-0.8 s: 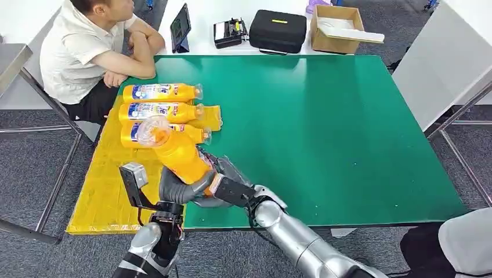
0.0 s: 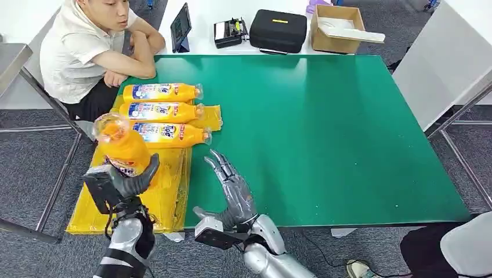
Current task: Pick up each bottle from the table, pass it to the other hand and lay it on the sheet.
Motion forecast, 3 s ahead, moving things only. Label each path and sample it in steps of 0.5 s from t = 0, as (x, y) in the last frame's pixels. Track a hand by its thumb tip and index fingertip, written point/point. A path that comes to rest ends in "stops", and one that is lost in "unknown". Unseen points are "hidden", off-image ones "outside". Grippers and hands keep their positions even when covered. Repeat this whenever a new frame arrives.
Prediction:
orange detergent bottle: (126, 153) (141, 160) (156, 167) (169, 172) (175, 170) stops
left robot hand: (156, 155)/(107, 159) (162, 166)/(131, 157) (167, 178)/(155, 156) (173, 186)/(175, 157) (184, 182)/(186, 151) (190, 182)/(194, 152) (196, 190)/(199, 147)
right robot hand: (194, 209)/(205, 158) (192, 207)/(204, 154) (190, 204)/(203, 150) (188, 202)/(203, 146) (189, 202)/(204, 146) (190, 205)/(204, 149) (190, 208)/(204, 153)

